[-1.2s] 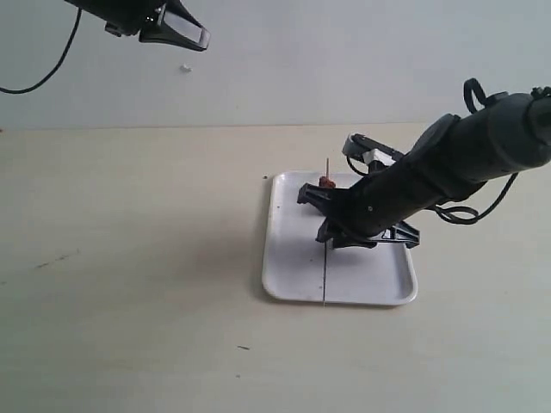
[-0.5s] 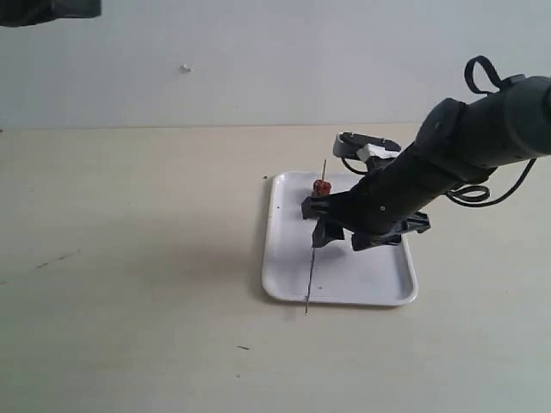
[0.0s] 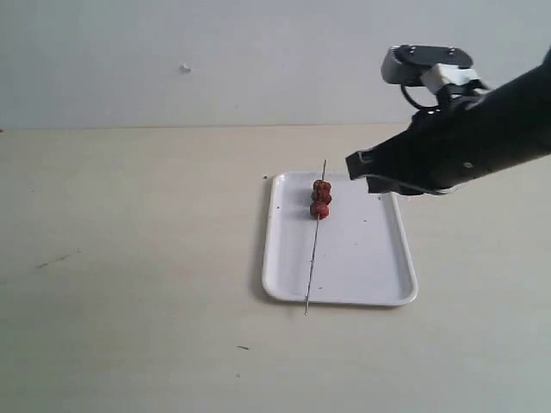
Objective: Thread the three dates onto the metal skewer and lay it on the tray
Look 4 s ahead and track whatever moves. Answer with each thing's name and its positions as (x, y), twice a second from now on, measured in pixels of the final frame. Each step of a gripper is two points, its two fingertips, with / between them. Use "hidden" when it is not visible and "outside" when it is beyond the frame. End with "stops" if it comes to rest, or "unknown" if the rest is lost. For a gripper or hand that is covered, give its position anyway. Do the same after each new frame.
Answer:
robot's right gripper: (366, 186)/(367, 186) outside outside outside outside outside outside stops

